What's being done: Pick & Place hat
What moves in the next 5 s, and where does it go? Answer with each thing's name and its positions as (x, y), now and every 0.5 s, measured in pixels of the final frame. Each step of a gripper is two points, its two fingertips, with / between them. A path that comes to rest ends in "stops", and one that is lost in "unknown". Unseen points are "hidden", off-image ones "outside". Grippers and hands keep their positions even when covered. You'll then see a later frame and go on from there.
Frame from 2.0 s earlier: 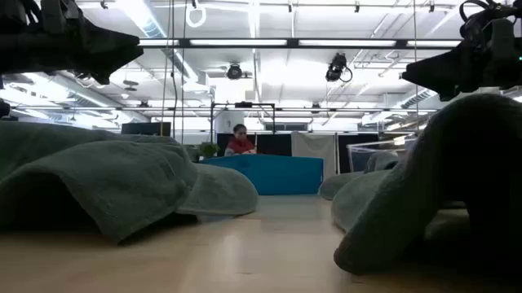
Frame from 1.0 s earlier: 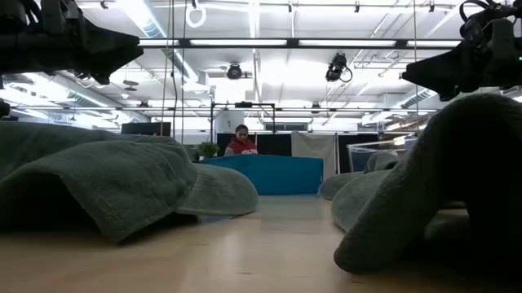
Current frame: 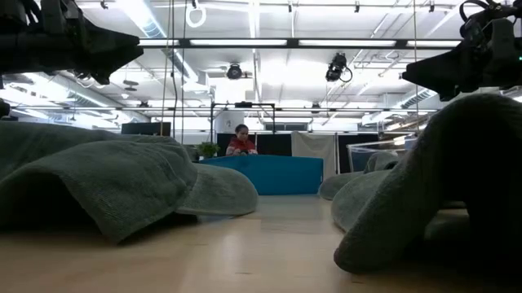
green baseball cap: (378, 175) (378, 175) (378, 175) (378, 175) (378, 175) (378, 175) (378, 175) (378, 175) (378, 175) (378, 175) (340, 157)
robot's left gripper: (143, 52)/(138, 43) (143, 52)/(138, 43) (143, 52)/(138, 43) (143, 52)/(138, 43) (141, 44)/(137, 34) (140, 20)/(135, 9) (162, 48)/(162, 39) (162, 47)/(163, 41) (166, 30)/(168, 23) (179, 43)/(183, 38) (181, 51)/(185, 46)
robot's right gripper: (405, 70)/(401, 76) (405, 69)/(401, 76) (405, 69)/(401, 76) (405, 69)/(401, 76) (405, 70)/(401, 76) (407, 53)/(402, 67) (404, 68)/(401, 80) (405, 37)/(402, 49) (372, 26)/(368, 37) (395, 153)/(388, 153) (386, 177)/(384, 176)

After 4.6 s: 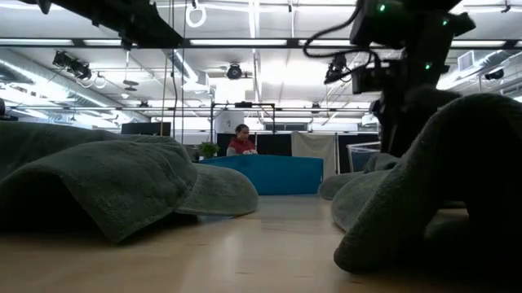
green baseball cap: (378, 175) (330, 153) (281, 131) (255, 129) (262, 159) (263, 165) stops
green baseball cap: (113, 180) (113, 180) (113, 180) (113, 180) (113, 180) (113, 180) (113, 180) (113, 180) (113, 180) (129, 183) (161, 155)
robot's left gripper: (180, 46)/(184, 41) (181, 51)/(185, 46) (181, 47)/(185, 42) (180, 49)/(184, 46) (179, 50)/(184, 47) (179, 51)/(183, 47) (176, 59)/(180, 55) (167, 59)/(158, 43) (121, 126)/(96, 110) (143, 186)/(124, 185) (165, 127)/(165, 127)
robot's right gripper: (390, 163)/(383, 161) (380, 163)/(379, 163) (269, 54)/(269, 53) (253, 134)/(253, 134) (264, 159)/(263, 156) (269, 150)/(265, 141) (251, 130)/(247, 125) (235, 111)/(233, 110) (238, 86)/(238, 88) (238, 86)/(238, 88) (225, 73)/(228, 79)

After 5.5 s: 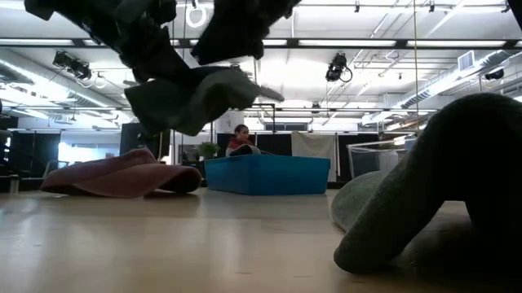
green baseball cap: (197, 99) (207, 95) (249, 111) (285, 102) (276, 136) (263, 154) (259, 156) stops
robot's left gripper: (197, 82)/(197, 81) (205, 68)/(205, 68) (199, 78)/(199, 76) (199, 86)/(202, 85) (196, 100)/(200, 101) (191, 105)/(195, 107) (191, 106)/(195, 107) (191, 106)/(195, 107) (186, 73)/(190, 70) (184, 61)/(187, 57) (184, 61)/(187, 57)
robot's right gripper: (194, 54)/(201, 62) (221, 89)/(227, 88) (240, 102)/(240, 101) (272, 88)/(272, 88) (251, 123)/(250, 123) (243, 154)/(242, 153) (250, 155)/(248, 152) (253, 152)/(247, 144) (254, 63)/(252, 59) (294, 30)/(291, 34) (360, 43)/(354, 57)

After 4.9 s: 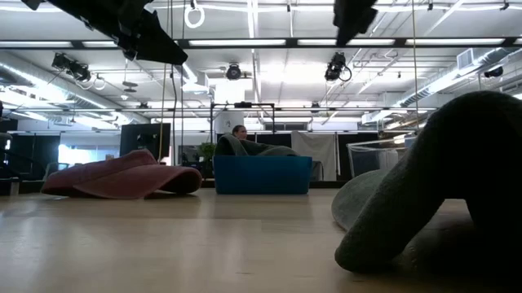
green baseball cap: (442, 185) (442, 185) (442, 185) (439, 194) (415, 194) (352, 161) (289, 129) (263, 131) (265, 141) stops
robot's left gripper: (184, 61)/(187, 57) (184, 61)/(187, 57) (185, 60)/(187, 56) (185, 60)/(187, 56) (185, 60)/(187, 56) (185, 60)/(187, 56) (185, 60)/(188, 56) (184, 63)/(188, 57) (183, 64)/(189, 55) (183, 65)/(190, 54) (218, 93)/(223, 89)
robot's right gripper: (345, 34)/(341, 47) (430, 64)/(413, 86) (511, 137)/(471, 147) (486, 185)/(465, 183) (443, 108)/(441, 109) (295, 62)/(295, 62) (268, 86)/(268, 86) (268, 122)/(268, 122) (273, 137)/(273, 134) (283, 133)/(282, 126) (293, 126)/(294, 124)

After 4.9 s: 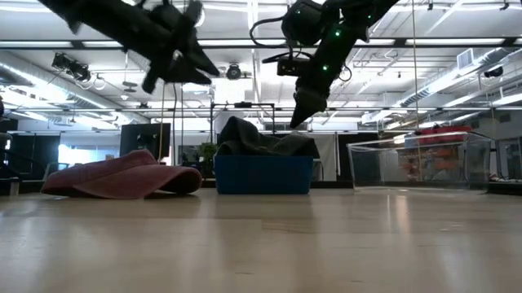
pink cap: (122, 176) (122, 176) (122, 176) (122, 176) (122, 176) (122, 176) (122, 176) (122, 176) (122, 177) (149, 157) (195, 122)
robot's left gripper: (212, 81)/(219, 74) (228, 121)/(228, 121) (236, 148)/(236, 148) (238, 129)/(238, 129) (223, 74)/(223, 74) (212, 55)/(212, 55) (184, 20)/(184, 20) (154, 67)/(159, 61) (136, 148)/(150, 144) (133, 164)/(141, 162) (186, 109)/(186, 108)
robot's right gripper: (292, 126)/(293, 122) (295, 134)/(295, 133) (279, 139)/(279, 139) (279, 133)/(279, 133) (302, 87)/(302, 87) (333, 53)/(332, 53) (349, 53)/(348, 55) (405, 47)/(390, 60) (427, 46)/(411, 61) stops

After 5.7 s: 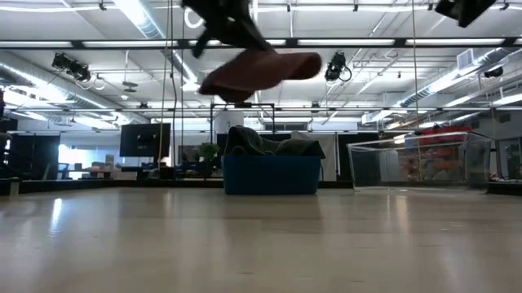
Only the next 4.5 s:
pink cap: (258, 73) (337, 87) (385, 103) (406, 121) (405, 157) (402, 164) stops
robot's left gripper: (264, 49)/(265, 49) (345, 62)/(346, 62) (394, 81)/(394, 81) (406, 98)/(407, 98) (405, 131)/(407, 130) (388, 140)/(401, 135) (368, 74)/(381, 66) (301, 14)/(310, 10) (280, 18)/(288, 16) (280, 18)/(287, 16)
robot's right gripper: (483, 8)/(463, 26) (491, 22)/(476, 36) (469, 28)/(458, 39) (469, 28)/(458, 39) (469, 28)/(458, 39) (470, 30)/(459, 41) (465, 39)/(454, 48) outside outside outside

